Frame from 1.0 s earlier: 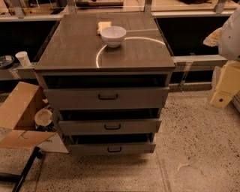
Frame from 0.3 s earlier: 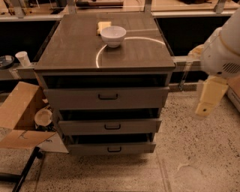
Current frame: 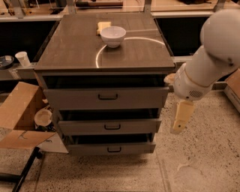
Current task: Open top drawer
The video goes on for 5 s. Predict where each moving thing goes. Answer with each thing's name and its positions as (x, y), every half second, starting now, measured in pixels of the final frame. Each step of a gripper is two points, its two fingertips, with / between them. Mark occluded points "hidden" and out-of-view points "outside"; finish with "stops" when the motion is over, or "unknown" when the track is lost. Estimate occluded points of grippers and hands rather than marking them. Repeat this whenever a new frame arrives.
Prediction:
gray top drawer: (107, 93) (107, 93) (107, 93) (107, 93) (107, 93) (107, 94) (106, 97) (106, 101) (106, 102) (106, 103) (106, 105)
robot gripper: (164, 80)/(175, 132) (158, 87)/(168, 135) (148, 84)/(160, 127) (140, 80)/(152, 118) (137, 84)/(148, 117) (137, 88)/(144, 112) (138, 97)/(142, 108) (138, 103)/(142, 114) (138, 105)/(143, 116) (137, 105)/(145, 123) (135, 101)/(151, 133)

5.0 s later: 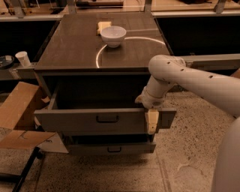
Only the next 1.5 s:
gray top drawer: (106, 105) (105, 108) (105, 116) (104, 120)
robot gripper: (135, 101)/(151, 133) (135, 111)/(150, 146) (136, 128)/(148, 149) (143, 126)/(158, 154)

